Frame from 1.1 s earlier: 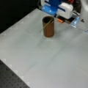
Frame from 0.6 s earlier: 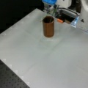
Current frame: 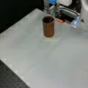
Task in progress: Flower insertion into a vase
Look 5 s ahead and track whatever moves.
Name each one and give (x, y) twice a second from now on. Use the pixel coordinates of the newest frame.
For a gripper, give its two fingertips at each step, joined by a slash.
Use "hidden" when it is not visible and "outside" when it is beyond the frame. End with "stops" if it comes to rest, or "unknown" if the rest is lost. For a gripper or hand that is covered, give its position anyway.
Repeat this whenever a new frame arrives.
green-stemmed flower: (50, 11) (50, 9) (49, 8) (47, 8) (49, 9) (50, 11) (50, 12) (50, 14) (49, 15) (49, 15) (49, 16)
gripper: (56, 7)/(57, 7) (56, 6)/(56, 6) (54, 3)/(54, 3) (53, 3)/(54, 3) (56, 3)/(56, 3) (57, 2)/(58, 2) (57, 2)/(57, 2) (55, 2)/(55, 2) (55, 1)/(55, 1) (55, 1)/(55, 1) (54, 2)/(54, 2)

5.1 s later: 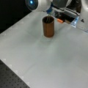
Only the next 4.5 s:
green-stemmed flower: (49, 16) (48, 19) (48, 21) (49, 21) (51, 22) (51, 22) (51, 22) hidden hidden hidden
gripper: (54, 3)/(54, 3) (52, 7)/(52, 7) (50, 10)/(51, 10) (47, 8)/(53, 11) (43, 7)/(53, 12) (41, 12)/(52, 17) (41, 18)/(52, 23) (45, 23)/(58, 28) (47, 27)/(60, 33) (46, 29)/(59, 35)

